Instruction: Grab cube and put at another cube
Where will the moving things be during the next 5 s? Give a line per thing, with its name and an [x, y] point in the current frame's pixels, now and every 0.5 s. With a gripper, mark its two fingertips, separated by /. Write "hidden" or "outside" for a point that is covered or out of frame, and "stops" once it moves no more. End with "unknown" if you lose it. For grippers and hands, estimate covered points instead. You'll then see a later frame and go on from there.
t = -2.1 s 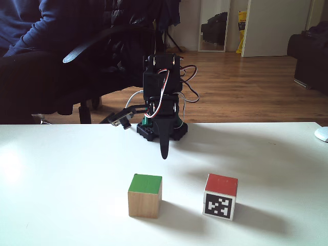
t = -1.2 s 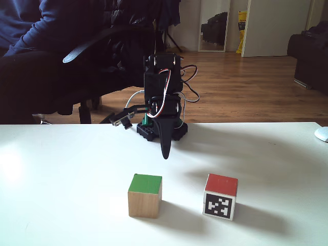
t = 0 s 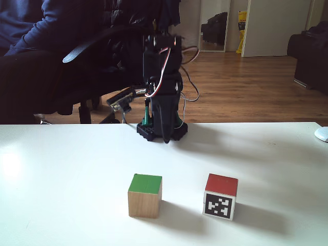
gripper: [168, 144]/[167, 143] [158, 145]/[154, 150] [154, 143]/[146, 156] [171, 144]/[164, 157] [157, 156]/[147, 173] [158, 158]/[148, 180] [155, 164]/[148, 188] [152, 173]/[143, 199] [150, 181]/[141, 208] [146, 189]/[136, 218] [145, 195]/[137, 217]

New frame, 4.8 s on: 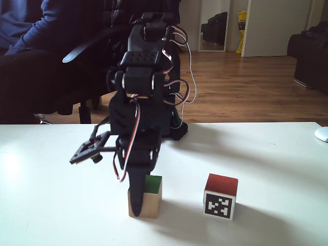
wooden cube with green top: [145, 196] [145, 195] [151, 184] [172, 155] [194, 144] [214, 144] [217, 153] [221, 153] [224, 154] [226, 155] [223, 158]
gripper: [145, 192]/[136, 218] [144, 195]/[138, 213] [147, 188]/[141, 205] [168, 158]/[166, 168] [191, 148]/[193, 156] [208, 149]/[212, 158] [212, 156]/[216, 167] [214, 157]/[219, 169] [217, 156]/[223, 168] [220, 156]/[226, 167] [215, 160]/[220, 173]

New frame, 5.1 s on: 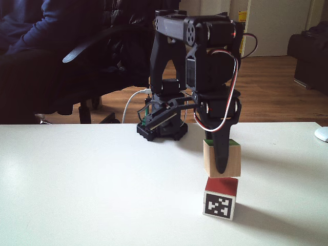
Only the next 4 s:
wooden cube with green top: [222, 158] [219, 163] [223, 169] stops
gripper: [216, 160]/[221, 172] [212, 165]/[217, 178] [217, 165]/[224, 181] [224, 155]/[232, 171] [227, 116]/[240, 124] [199, 121]/[208, 120] [176, 152]/[176, 152] [170, 163]/[170, 163] [164, 158]/[164, 158]

